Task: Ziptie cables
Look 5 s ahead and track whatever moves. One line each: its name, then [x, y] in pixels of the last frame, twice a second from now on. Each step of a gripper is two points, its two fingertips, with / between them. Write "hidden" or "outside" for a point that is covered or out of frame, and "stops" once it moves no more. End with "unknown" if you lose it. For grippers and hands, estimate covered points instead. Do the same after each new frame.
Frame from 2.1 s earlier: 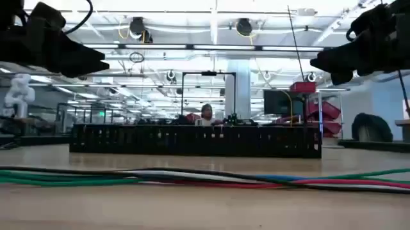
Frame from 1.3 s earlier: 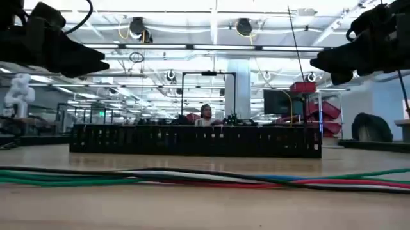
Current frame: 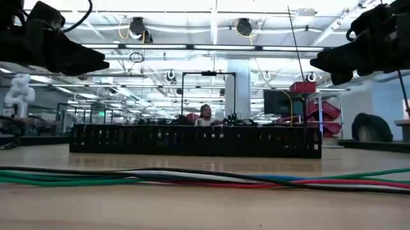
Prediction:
left gripper: [109, 65]/[105, 57] [105, 59]/[107, 49] [102, 53]/[108, 42] [99, 67]/[109, 57] [102, 79]/[110, 64] [110, 71]/[115, 58] [89, 92]/[98, 82] [65, 102]/[75, 95] [12, 134]/[19, 134] [0, 142]/[3, 141] [1, 146]/[3, 146]
right gripper: [310, 63]/[317, 55] [310, 53]/[317, 44] [309, 43]/[316, 32] [307, 46]/[313, 36] [302, 52]/[309, 41] [282, 33]/[284, 25] [298, 51]/[300, 49] [304, 70]/[305, 68] [295, 100]/[297, 98] [287, 108]/[288, 106] [286, 106]/[287, 104]

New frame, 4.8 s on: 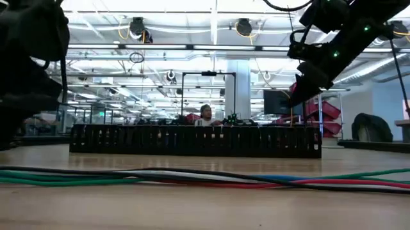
black zip tie: hidden hidden hidden hidden hidden hidden hidden hidden hidden [16, 148] [30, 141]
black zip tie: [6, 148] [6, 148] [6, 148] [12, 149] [20, 150] [23, 151] [23, 151] [23, 151] [23, 151] [23, 150] [13, 149]
left gripper: [0, 148]/[0, 148] [3, 144]/[8, 144] [7, 139]/[16, 139] [13, 141]/[20, 141] [19, 145]/[24, 145] [33, 143]/[37, 143] [47, 149]/[52, 149] [50, 151]/[55, 151] [48, 151]/[53, 151] [51, 150]/[57, 150] [83, 130]/[88, 129]
right gripper: [286, 107]/[288, 105] [286, 105]/[287, 102] [285, 103]/[286, 100] [288, 104]/[289, 102] [291, 107]/[292, 104] [293, 109]/[293, 106] [296, 110]/[297, 108] [300, 113]/[300, 110] [302, 114]/[302, 112] stops

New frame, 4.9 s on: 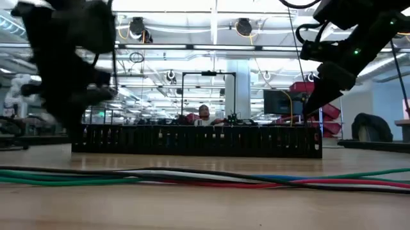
black zip tie: [29, 142] [35, 139] [38, 139] [41, 139] [54, 131] [70, 121] [98, 111] [142, 102] [169, 109] [171, 110] [185, 112]
black slotted cable duct: [197, 141] [224, 141] stops
left gripper: [75, 142]/[80, 142] [117, 78]/[121, 77] [120, 70]/[124, 68] [95, 124]/[109, 110] [103, 122]/[115, 111] [119, 106]/[126, 101] [141, 83]/[144, 81] [171, 58]/[174, 54] [192, 63]/[194, 59] [193, 64]/[195, 61] [195, 77]/[198, 73]
right gripper: [304, 115]/[304, 112] [300, 112]/[300, 109] [291, 106]/[291, 103] [296, 109]/[296, 107] [295, 109]/[295, 106] [293, 108]/[293, 105] [275, 93]/[275, 87] [235, 63]/[235, 52] [207, 62]/[206, 51] [197, 58]/[195, 50] [203, 56]/[203, 52]

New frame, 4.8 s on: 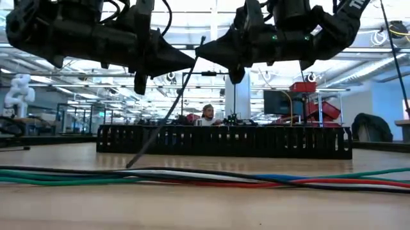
black zip tie: [171, 110] [206, 116] [241, 123] [265, 125] [266, 116] [238, 101] [209, 117] [208, 116] [210, 121] [211, 119] [209, 117]
black slotted cable duct: [224, 141] [226, 141] [228, 141] [232, 141] [240, 141] [247, 141] stops
left gripper: [193, 65]/[195, 61] [198, 95]/[202, 91] [203, 124]/[209, 120] [212, 141]/[218, 138] [210, 134]/[215, 129] [145, 117]/[150, 106] [74, 149]/[79, 147] [32, 159]/[42, 155] [0, 176]/[2, 173] [0, 173]/[0, 172] [0, 171]/[0, 169]
right gripper: [195, 54]/[195, 50] [214, 60]/[213, 56] [232, 65]/[231, 62] [246, 69]/[245, 66] [251, 65]/[249, 62] [234, 54]/[233, 51] [214, 68]/[213, 65] [213, 68]/[212, 65] [213, 76]/[213, 72] [214, 74]/[213, 70] [214, 69]/[213, 65]

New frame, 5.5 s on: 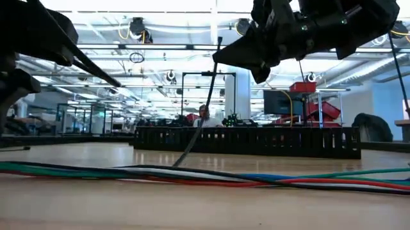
black zip tie: [205, 113] [189, 130] [174, 147] [160, 161] [156, 165] [158, 165] [158, 165] [158, 165] [168, 155] [177, 146] [196, 156]
multicolored cable bundle: [202, 177] [207, 173] [211, 169] [214, 166] stops
left gripper: [0, 167]/[0, 166] [31, 156]/[34, 153] [62, 144]/[67, 140] [98, 133]/[105, 128] [152, 125]/[156, 121] [184, 127]/[188, 120] [190, 111]/[192, 103] [195, 95]/[195, 85] [189, 105]/[189, 97] [182, 114]/[184, 110] [193, 114]/[196, 109]
right gripper: [214, 61]/[213, 56] [203, 69]/[201, 64] [191, 77]/[190, 72] [182, 83]/[181, 78] [183, 84]/[183, 79] [185, 86]/[184, 81] [185, 85]/[184, 79] [185, 83]/[184, 77] [194, 81]/[192, 76] [203, 80]/[201, 75] [256, 85]/[252, 76]

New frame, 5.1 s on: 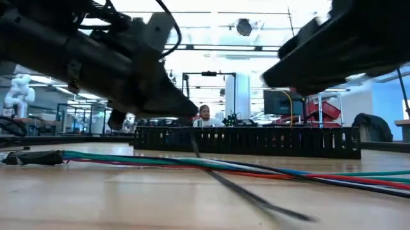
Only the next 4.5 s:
black zip tie: [199, 158] [281, 165] [292, 169] [292, 172] [292, 172] [293, 172] [294, 171] [285, 165] [274, 157] [264, 169]
multicolored cable bundle: [212, 165] [212, 167] [212, 172] [211, 174] [211, 174] [211, 174] [211, 174] [209, 172] stops
left gripper: [195, 114]/[198, 109] [266, 127]/[270, 119] [288, 135]/[291, 126] [293, 143]/[296, 134] [294, 144]/[297, 134] [295, 143]/[298, 133] [296, 142]/[300, 132] [288, 124]/[292, 114] [278, 101]/[282, 92] [270, 92]/[275, 83]
right gripper: [267, 86]/[262, 76] outside outside outside outside outside outside outside outside [341, 59]/[336, 43]

